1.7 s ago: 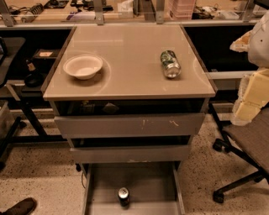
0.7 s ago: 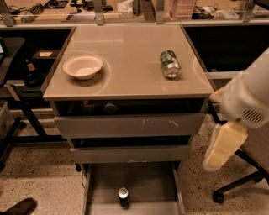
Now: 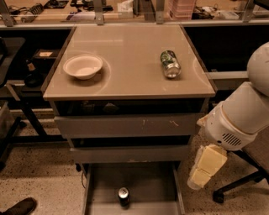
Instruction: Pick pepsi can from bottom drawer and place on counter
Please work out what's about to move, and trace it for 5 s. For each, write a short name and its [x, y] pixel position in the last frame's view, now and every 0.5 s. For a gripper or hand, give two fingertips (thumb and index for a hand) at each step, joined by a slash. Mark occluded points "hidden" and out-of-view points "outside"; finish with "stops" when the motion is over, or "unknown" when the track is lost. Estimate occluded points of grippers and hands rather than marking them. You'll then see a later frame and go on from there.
robot gripper: [193, 187]/[198, 123] [190, 195]/[197, 132] [184, 200]/[193, 142] [177, 204]/[187, 151] [170, 210]/[179, 165] [167, 208]/[177, 166] [162, 205]/[173, 166] [158, 203]/[170, 168] [156, 205]/[167, 172] [152, 208]/[162, 178] [146, 211]/[158, 184]
human hand: outside [7, 170]/[1, 175] [6, 171]/[1, 176] [4, 173]/[0, 177] outside [10, 181]/[1, 188] outside outside outside outside outside

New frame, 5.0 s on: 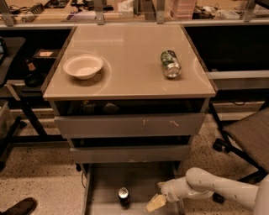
robot gripper: [146, 211]/[158, 184] [144, 213]/[156, 186] [137, 211]/[151, 184] [132, 208]/[146, 181] [128, 208]/[143, 181] [124, 208]/[138, 180] [122, 207]/[135, 179] [121, 206]/[133, 178] [120, 205]/[132, 179] [119, 204]/[130, 181] [118, 199]/[125, 185]

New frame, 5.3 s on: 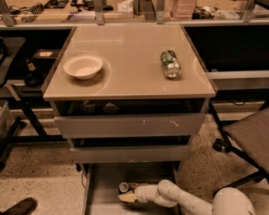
dark blue pepsi can: [124, 192] [124, 192] [124, 192] [123, 191] [123, 189] [123, 188] [124, 186] [127, 177] [128, 168] [130, 161] [131, 154]
robot gripper: [119, 197]/[124, 186] [119, 196]/[124, 186] [118, 195]/[124, 186] [116, 194]/[123, 184] [115, 192]/[123, 182] [115, 190]/[124, 180] [116, 189]/[124, 178] [118, 179]/[127, 169] [119, 170]/[129, 160] [120, 163]/[131, 153] [121, 157]/[133, 145]

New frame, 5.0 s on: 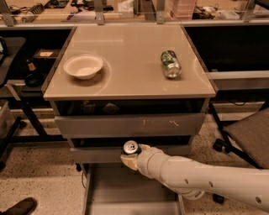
dark blue pepsi can: [131, 154] [136, 140] [142, 125] [142, 117] [143, 93] [142, 90] [136, 77] [136, 73] [136, 61] [131, 60] [128, 63]
robot gripper: [121, 157]/[133, 145] [125, 142]/[139, 131] [130, 128]/[145, 116] [130, 121]/[146, 107] [129, 99]/[148, 82] [128, 95]/[148, 80] [123, 80]/[142, 66] [122, 76]/[140, 61] [123, 63]/[139, 50] [119, 61]/[133, 51] [117, 64]/[129, 54]

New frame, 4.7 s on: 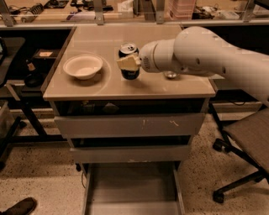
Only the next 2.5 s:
dark blue pepsi can: [129, 61] [128, 64] stops
robot gripper: [117, 62]/[130, 52] [116, 65]/[128, 55] [116, 66]/[127, 56] [116, 67]/[127, 57] [116, 68]/[127, 57] [112, 75]/[131, 52]

